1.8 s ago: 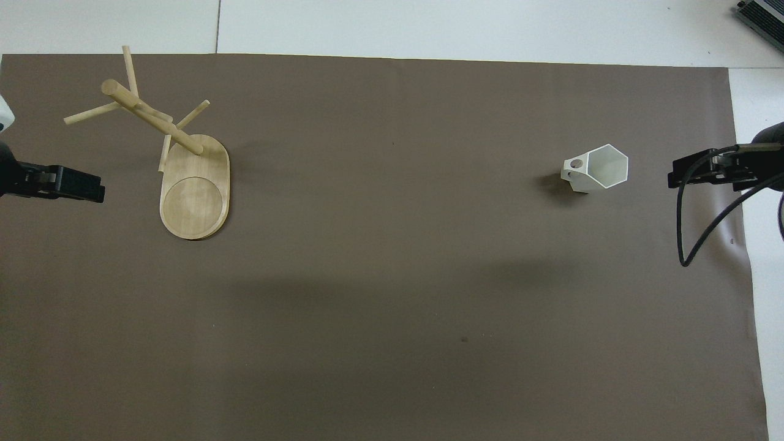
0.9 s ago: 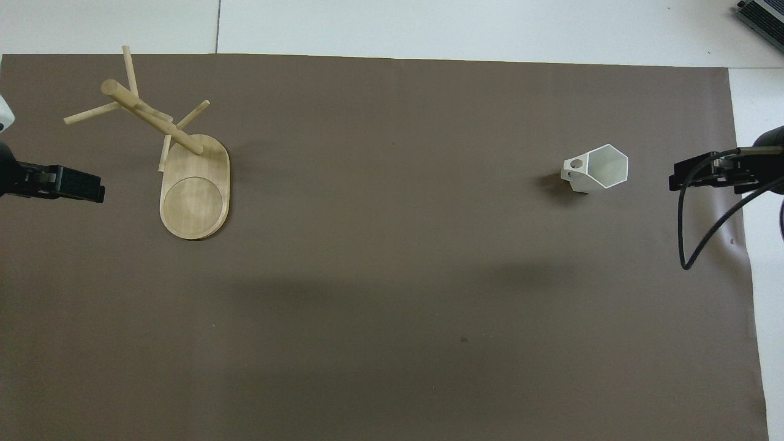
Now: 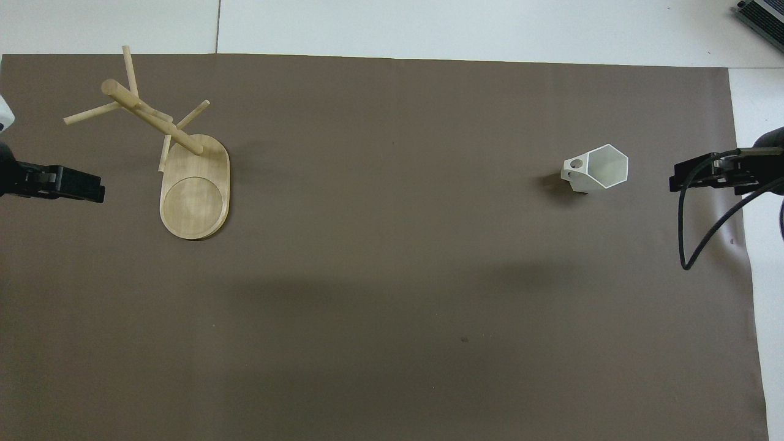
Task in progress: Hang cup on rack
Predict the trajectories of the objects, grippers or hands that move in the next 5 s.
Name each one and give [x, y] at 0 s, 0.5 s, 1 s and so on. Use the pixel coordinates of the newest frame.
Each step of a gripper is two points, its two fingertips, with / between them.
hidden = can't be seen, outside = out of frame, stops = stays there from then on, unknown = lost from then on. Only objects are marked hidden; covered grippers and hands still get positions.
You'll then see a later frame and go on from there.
robot's right gripper: [735, 188]/[674, 184] [732, 192]/[672, 189] [723, 185]/[664, 182] [709, 186]/[652, 183] [690, 194]/[638, 190] [680, 187]/[631, 182] [669, 178]/[622, 174] [665, 175]/[618, 171] [664, 171]/[617, 167] [651, 175]/[607, 171] [649, 173]/[605, 169]

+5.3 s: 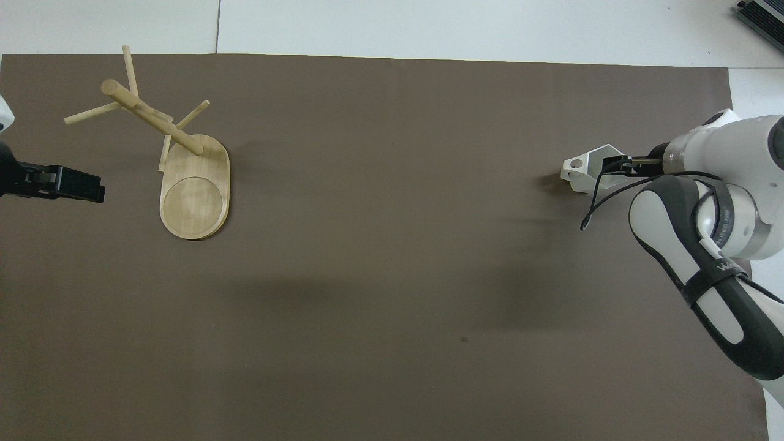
white faceted cup: [597, 169] [597, 169] [599, 170] [600, 170] [600, 170] [603, 166] [609, 159] [609, 152] [592, 144] [541, 138] [466, 134]
robot's right gripper: [647, 172]/[604, 169] [633, 172]/[611, 170] [622, 170]/[620, 170] [622, 170]/[620, 170] [622, 170]/[620, 170] [623, 167]/[622, 167] [632, 161]/[630, 161] [640, 153]/[638, 153] [636, 145]/[634, 145] [569, 141]/[567, 141] [498, 137]/[496, 137]

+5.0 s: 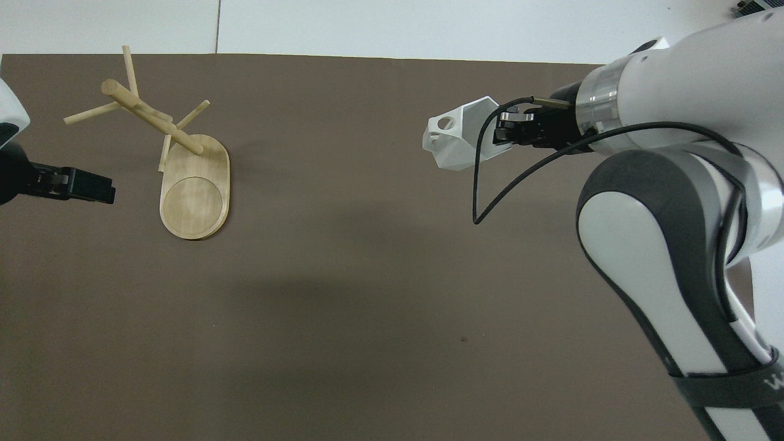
white faceted cup: [466, 134] [383, 130] [343, 129] [302, 142] [286, 133] [282, 147] [282, 156] [279, 160] stops
robot's left gripper: [107, 194]/[38, 188] [132, 210]/[65, 202] [132, 226]/[63, 239] [178, 239]/[132, 289] [169, 218]/[156, 285] [173, 183]/[172, 247] [187, 157]/[189, 220] [208, 147]/[213, 211] [227, 137]/[236, 200] [250, 144]/[256, 208] [254, 145]/[259, 209]
robot's right gripper: [497, 137]/[495, 137] [419, 139]/[417, 138] [377, 140]/[376, 139] [340, 156]/[339, 155] [324, 151]/[322, 149] [319, 159]/[317, 158] [318, 166]/[316, 165] [315, 169]/[314, 168] stops

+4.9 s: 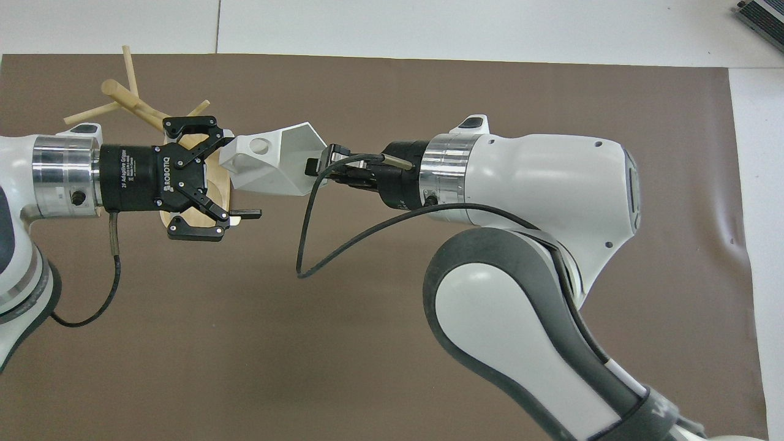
white faceted cup: [274, 160] [272, 164] [272, 164] [284, 177] [273, 183] [247, 178] [236, 157] [232, 149] [218, 141] [208, 134] [196, 128]
robot's left gripper: [252, 145]/[258, 209] [259, 149]/[264, 197] [259, 149]/[264, 197] [269, 157]/[273, 206] [258, 165]/[260, 212] [230, 168]/[234, 212] [212, 163]/[230, 191] [209, 159]/[234, 182] [197, 157]/[224, 174] [188, 152]/[217, 169] [177, 147]/[207, 161]
robot's right gripper: [311, 168]/[309, 167] [310, 171]/[308, 171] [310, 171]/[308, 170] [331, 177]/[294, 158] [336, 183]/[291, 160] [343, 181]/[296, 163] [377, 184]/[328, 176] [444, 178]/[396, 183] [527, 168]/[483, 184] [589, 160]/[545, 178] [630, 159]/[585, 179]

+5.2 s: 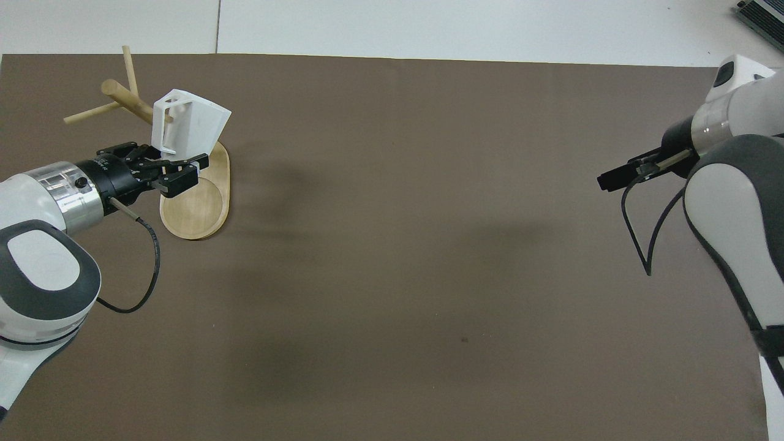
white faceted cup: [190, 125] [187, 126] [182, 126] [175, 124] stops
robot's left gripper: [172, 145]/[203, 157] [170, 148]/[201, 157] [167, 148]/[198, 156] [160, 146]/[192, 150] [159, 149]/[190, 150] [146, 150]/[186, 151] [110, 153]/[154, 160] [71, 152]/[120, 173] [53, 134]/[96, 181] [61, 135]/[68, 200] [64, 149]/[31, 200]
robot's right gripper: [647, 162]/[600, 182] [690, 173]/[640, 190] [712, 181]/[656, 190] [735, 185]/[675, 184] [754, 183]/[691, 181] [776, 185]/[712, 182] outside/[722, 183] stops

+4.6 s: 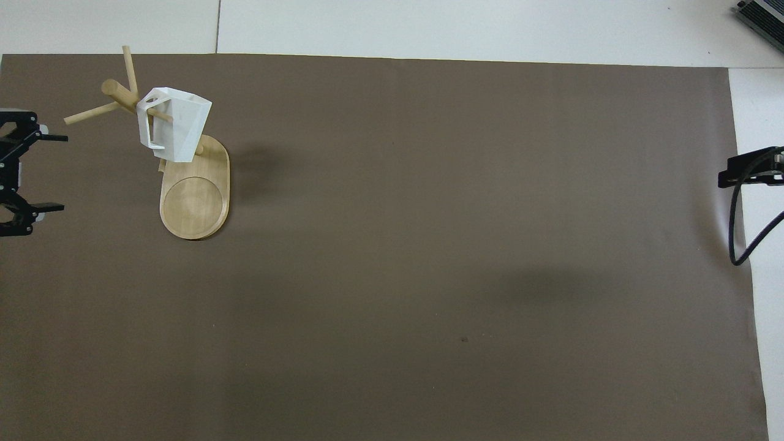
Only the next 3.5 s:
robot's left gripper: [57, 138]/[54, 202] [70, 158]/[26, 199] [81, 185]/[17, 200] [82, 208]/[13, 205] [106, 207]/[34, 204] [105, 206]/[33, 205] [105, 206]/[33, 204] [98, 205]/[27, 201]

